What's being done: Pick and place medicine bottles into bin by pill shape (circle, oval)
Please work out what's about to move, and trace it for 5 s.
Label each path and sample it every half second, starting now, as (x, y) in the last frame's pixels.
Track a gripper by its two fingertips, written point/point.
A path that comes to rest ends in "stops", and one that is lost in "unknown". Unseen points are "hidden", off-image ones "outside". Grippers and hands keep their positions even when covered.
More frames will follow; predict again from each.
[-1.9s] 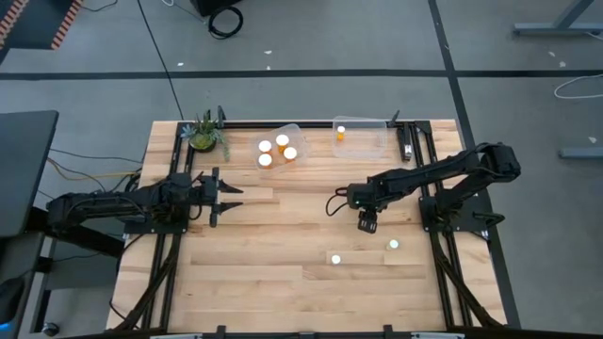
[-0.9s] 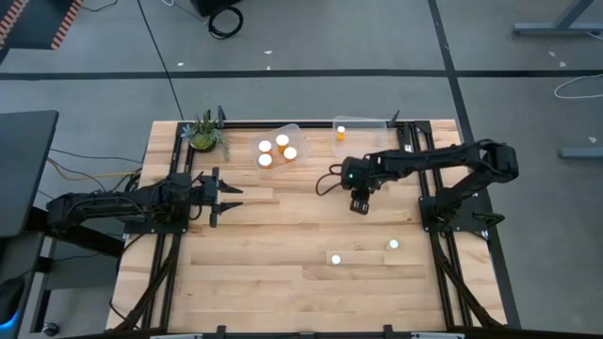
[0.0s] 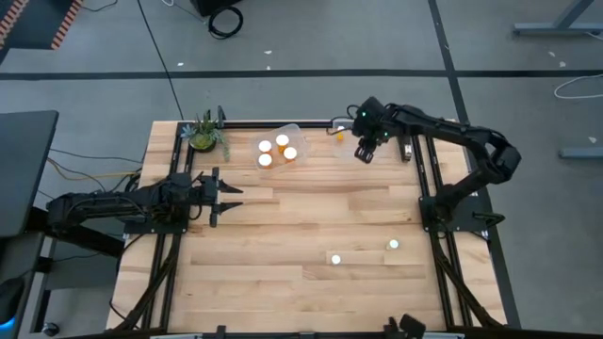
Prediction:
robot's right gripper: (361, 146)/(363, 141) (368, 136)/(372, 131) (366, 137)/(370, 133) (371, 134)/(374, 131) (370, 136)/(374, 132) (368, 135)/(374, 130) (357, 131)/(362, 125) (340, 148)/(344, 141) (337, 158)/(341, 150) (324, 200)/(323, 190) (328, 241)/(324, 231)

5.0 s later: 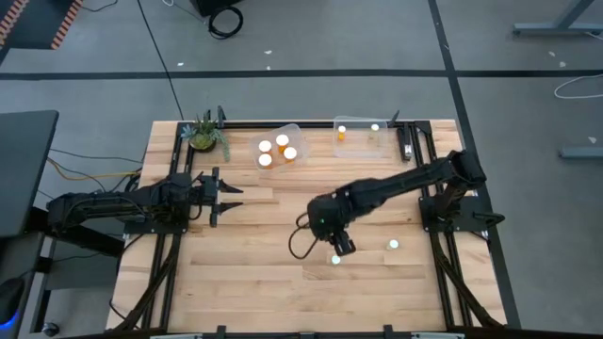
robot's right gripper: (328, 241)/(324, 231) (325, 259)/(320, 247) (334, 265)/(329, 250) (335, 267)/(330, 254) (337, 266)/(334, 255) (334, 257)/(332, 250) (336, 201)/(335, 194) (345, 151)/(346, 145) (343, 144)/(345, 139) stops

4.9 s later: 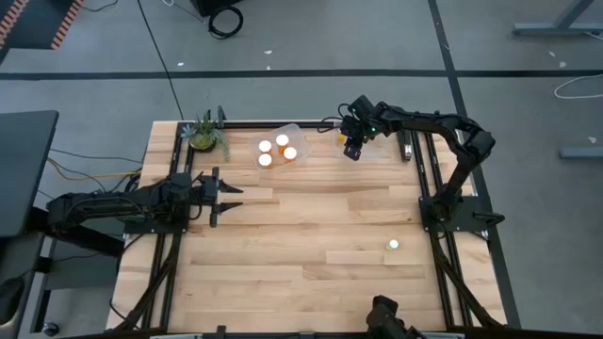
robot's right gripper: (345, 146)/(347, 141) (344, 146)/(347, 141) (345, 147)/(347, 142) (345, 149)/(347, 144) (345, 149)/(347, 143) (347, 142)/(350, 135) (347, 154)/(349, 146) (344, 211)/(343, 202) (371, 242)/(371, 229) (391, 253)/(390, 237) (393, 250)/(392, 236)

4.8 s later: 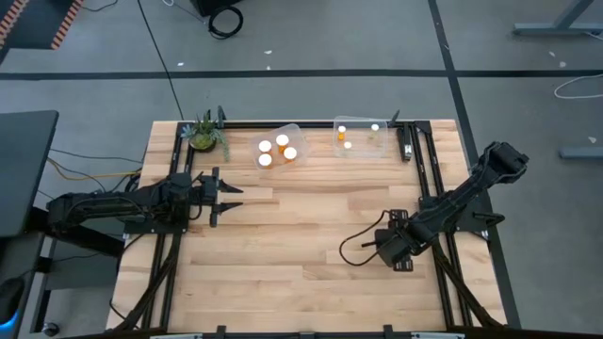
robot's right gripper: (394, 251)/(393, 236) (392, 248)/(392, 238) (392, 246)/(392, 239) (382, 236)/(382, 229) (366, 188)/(367, 181) (368, 146)/(370, 140) (370, 139)/(372, 133) (370, 139)/(372, 134) (369, 144)/(371, 139) stops

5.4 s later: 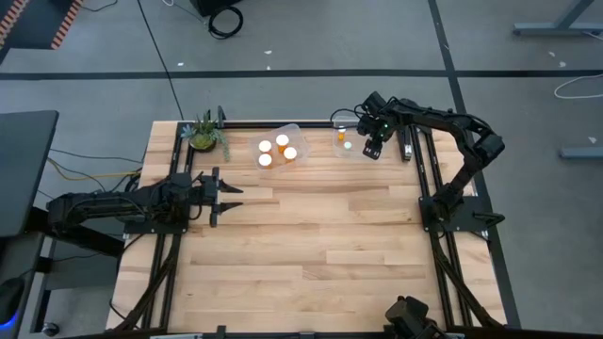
robot's right gripper: (369, 149)/(373, 141) (368, 146)/(373, 137) (370, 140)/(375, 131) (367, 136)/(372, 126) (362, 155)/(366, 145) (357, 172)/(358, 160) (355, 171)/(358, 157) (364, 157)/(368, 146) (368, 178)/(370, 165) (375, 187)/(375, 174) (376, 187)/(377, 174)

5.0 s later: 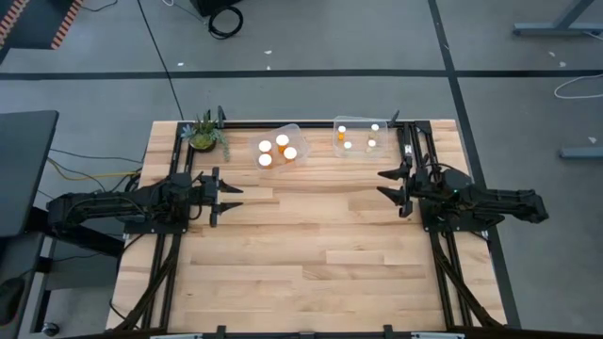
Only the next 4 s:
robot's left gripper: (243, 192)/(243, 203) (243, 192)/(243, 203) (243, 192)/(243, 203) (237, 188)/(237, 199) (235, 184)/(235, 195) stops

